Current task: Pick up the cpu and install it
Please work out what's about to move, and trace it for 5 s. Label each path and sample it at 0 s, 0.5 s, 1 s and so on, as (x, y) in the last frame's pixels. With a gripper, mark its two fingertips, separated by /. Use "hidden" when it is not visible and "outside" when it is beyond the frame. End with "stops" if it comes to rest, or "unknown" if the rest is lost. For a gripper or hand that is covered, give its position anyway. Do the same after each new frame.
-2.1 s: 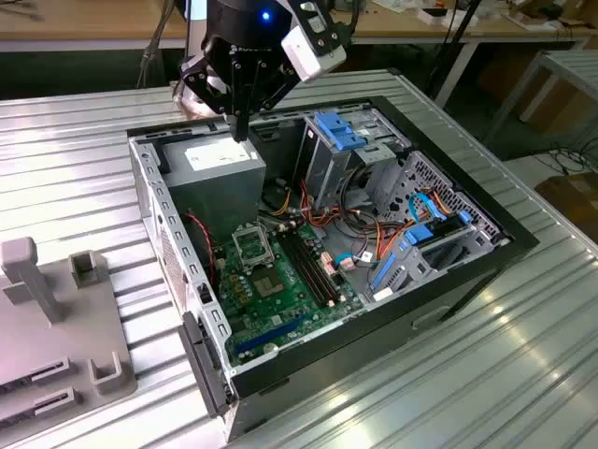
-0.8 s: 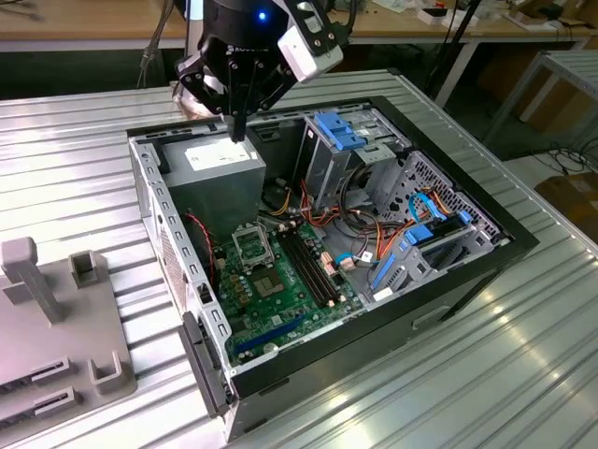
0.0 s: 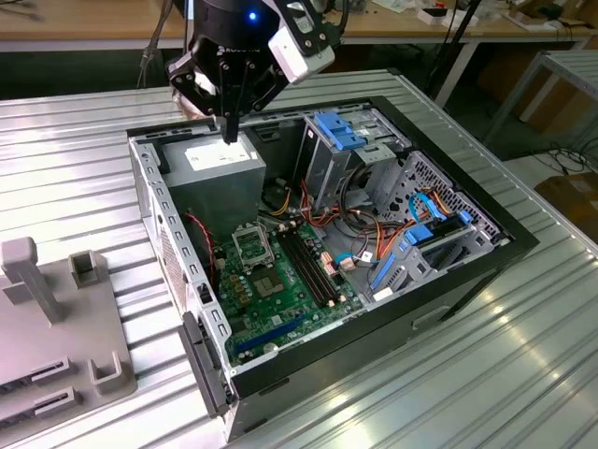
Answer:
gripper: (230, 138)/(229, 138) (228, 138)/(227, 139) (227, 139)/(226, 139) (225, 139)/(225, 139) (224, 139)/(224, 139) (223, 139)/(223, 139) (222, 140)/(222, 140) (221, 140)/(221, 140) stops

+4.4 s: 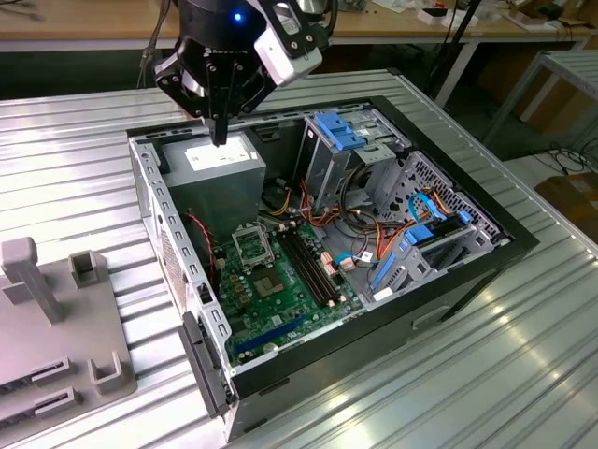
gripper: (218, 140)/(218, 140) (217, 141)/(217, 141) (216, 141)/(215, 141) (214, 141)/(213, 141) (211, 142)/(210, 142) (208, 142)/(208, 142) (206, 143)/(205, 143) (203, 144)/(202, 144) (200, 144)/(199, 144) (197, 145)/(197, 145) (194, 145)/(194, 145)

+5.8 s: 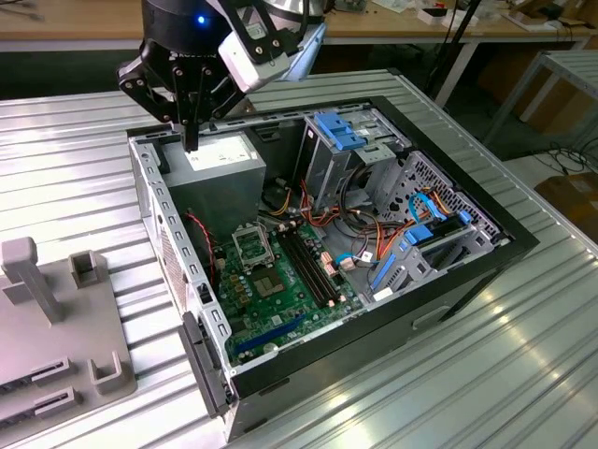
gripper: (190, 146)/(190, 146) (187, 147)/(186, 147) (184, 147)/(183, 147) (181, 148)/(180, 148) (178, 148)/(178, 148) (176, 149)/(175, 149) (172, 150)/(172, 150) (169, 150)/(168, 150) (166, 151)/(165, 151) (162, 151)/(161, 151) (159, 152)/(158, 152)

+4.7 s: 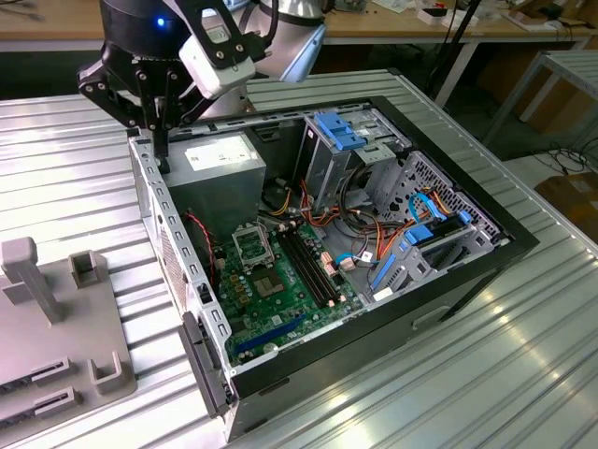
gripper: (160, 152)/(160, 152) (157, 152)/(156, 152) (151, 153)/(151, 153) (142, 155)/(141, 155) (133, 157)/(132, 157) (129, 157)/(129, 157) (129, 157)/(129, 157) (128, 158)/(127, 158) (123, 159)/(122, 159) (119, 160)/(118, 160) (117, 161)/(117, 161)

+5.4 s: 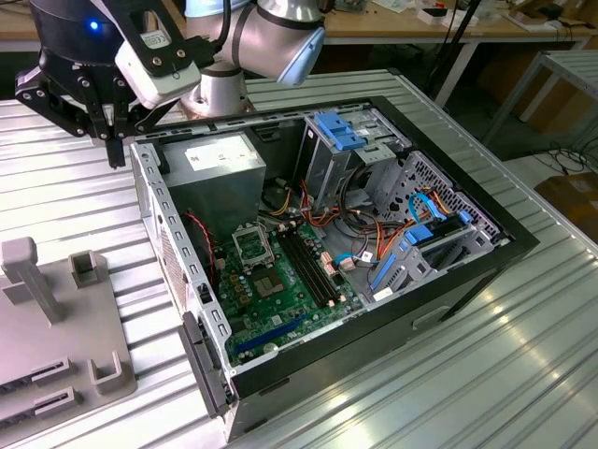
gripper: (117, 161)/(116, 161) (116, 161)/(115, 161) (114, 161)/(113, 161) (111, 162)/(111, 162) (107, 162)/(106, 162) (101, 163)/(100, 163) (92, 165)/(91, 165) (85, 166)/(84, 166) (70, 168)/(69, 168) (63, 169)/(62, 169) (55, 170)/(54, 171)

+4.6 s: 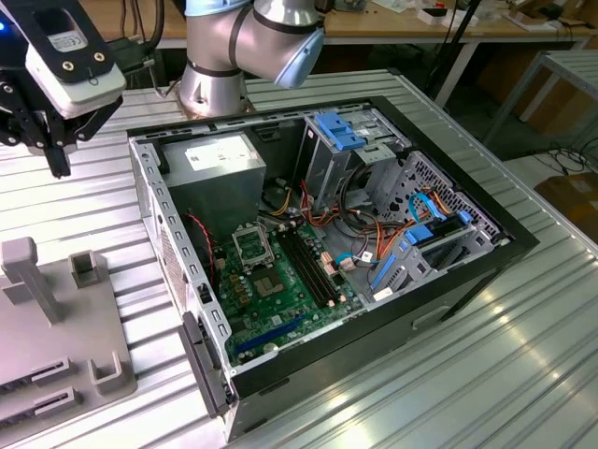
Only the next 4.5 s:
gripper: (62, 169)/(61, 169) (53, 171)/(52, 171) (44, 173)/(44, 173) (35, 174)/(35, 174) (32, 175)/(32, 175) (32, 175)/(31, 175) (30, 175)/(29, 175) (22, 177)/(21, 177) (14, 178)/(13, 178) (5, 179)/(5, 179)

